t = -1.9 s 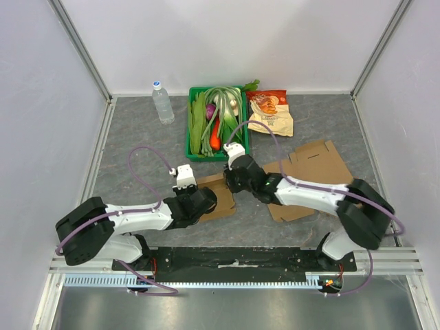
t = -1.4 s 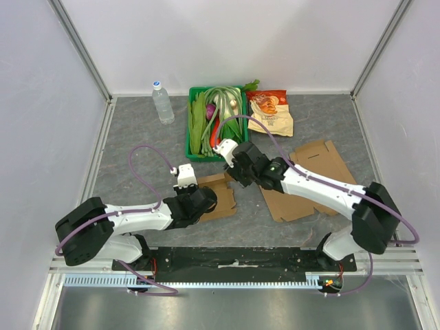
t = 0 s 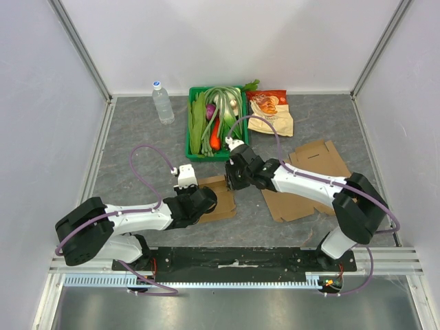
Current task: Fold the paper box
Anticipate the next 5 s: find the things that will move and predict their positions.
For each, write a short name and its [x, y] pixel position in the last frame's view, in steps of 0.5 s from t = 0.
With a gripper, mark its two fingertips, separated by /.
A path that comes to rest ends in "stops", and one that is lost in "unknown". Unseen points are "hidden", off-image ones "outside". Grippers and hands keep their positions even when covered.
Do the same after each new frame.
robot's right gripper: [228, 185]/[232, 183] [233, 177]/[242, 170] [237, 181]/[243, 176] [225, 187]/[230, 180] [225, 186]/[230, 180] [221, 184]/[229, 175] [235, 179]/[249, 169] [237, 187]/[243, 180] [225, 188]/[230, 181] [226, 182]/[229, 179] [224, 182]/[228, 179]

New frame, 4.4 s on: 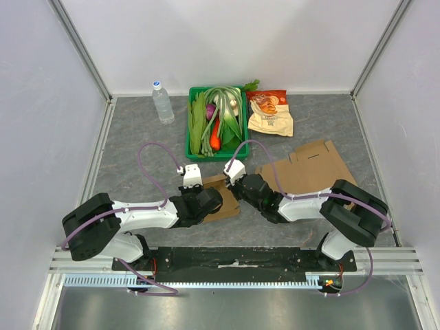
robot's right gripper: [227, 181]/[229, 179] [225, 181]/[228, 178] [227, 178]/[227, 178] [225, 181]/[225, 181] [226, 189]/[240, 182] [238, 188]/[249, 182] [227, 187]/[235, 180] [226, 181]/[230, 178] [221, 180]/[229, 173] [217, 181]/[226, 173] [227, 194]/[240, 180]

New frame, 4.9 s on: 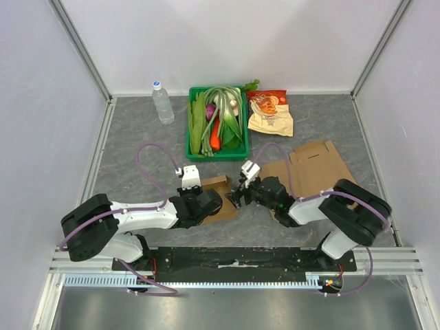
robot's left gripper: [193, 190]/[193, 190] [193, 190]/[193, 190] [193, 190]/[193, 190] [193, 190]/[193, 190] [192, 190]/[192, 190] [189, 192]/[189, 192] [190, 192]/[190, 192] [190, 192]/[190, 192] [193, 193]/[193, 193] [194, 195]/[194, 195] [192, 203]/[211, 200]
robot's right gripper: [225, 194]/[238, 180] [234, 187]/[240, 180] [226, 186]/[232, 179] [222, 185]/[227, 180] [223, 177]/[223, 177] [222, 174]/[222, 174] [221, 180]/[227, 178] [229, 191]/[247, 182] [239, 203]/[257, 199] [235, 209]/[243, 211] [238, 199]/[238, 199]

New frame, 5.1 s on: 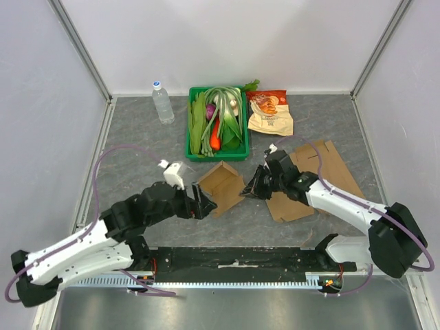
small brown cardboard box: [221, 188] [223, 193] [220, 194] [205, 197] [202, 201] [199, 205] [208, 200] [218, 201] [221, 202] [222, 201] [222, 191]
robot's left gripper: [198, 202]/[216, 204] [224, 200]/[238, 215] [233, 207]/[233, 207] [209, 183]/[209, 183] [199, 185]/[199, 185] [193, 190]/[195, 187] [179, 196]/[196, 191] [193, 190]/[207, 193] [197, 186]/[203, 188] [202, 189]/[202, 189] [203, 182]/[203, 182]
robot's right gripper: [241, 195]/[241, 195] [241, 201]/[241, 201] [239, 196]/[245, 201] [249, 197]/[266, 188] [220, 210]/[232, 196] [220, 198]/[220, 198] [238, 189]/[238, 189] [239, 194]/[239, 194] [240, 196]/[240, 196] [241, 193]/[241, 193] [240, 179]/[240, 179]

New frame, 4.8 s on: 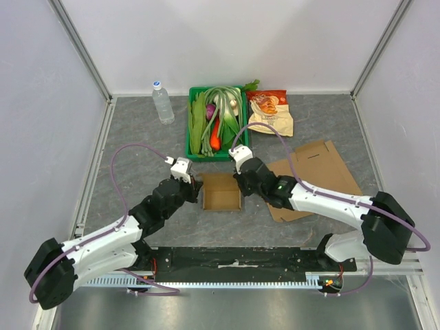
small brown cardboard box: [221, 192] [222, 188] [224, 189] [223, 186] [222, 183] [222, 180] stops
robot's left gripper: [202, 182]/[202, 182] [205, 175]/[205, 175] [208, 180]/[208, 180] [207, 185]/[207, 185] [198, 189]/[211, 185] [194, 181]/[211, 180] [194, 181]/[207, 182] [194, 168]/[204, 169] [204, 164]/[207, 165] [206, 170]/[207, 170] [207, 167]/[207, 167]
robot's right gripper: [239, 182]/[239, 182] [241, 176]/[241, 176] [245, 178]/[245, 178] [244, 175]/[244, 175] [241, 174]/[241, 174] [244, 175]/[244, 175] [243, 173]/[243, 173] stops

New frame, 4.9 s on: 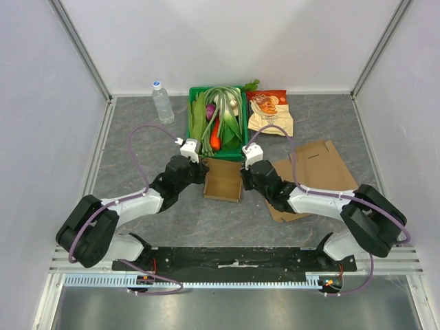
small brown cardboard box: [223, 179] [223, 178] [223, 179] [225, 185] [226, 190] stops
robot's left gripper: [208, 168]/[208, 168] [209, 164]/[209, 164] [209, 170]/[209, 170] [210, 174]/[210, 174] [210, 178]/[210, 178] [210, 181]/[210, 181] [212, 182]/[212, 182] [211, 186]/[211, 186] [208, 189]/[208, 189] stops
robot's right gripper: [242, 173]/[242, 173] [244, 168]/[244, 168] [243, 174]/[243, 174] [244, 177]/[244, 177] [245, 180]/[245, 180] [245, 183]/[245, 183] [245, 186]/[245, 186] [245, 186]/[245, 186] [246, 189]/[262, 186] [245, 178]/[263, 182] [229, 185]/[238, 193]

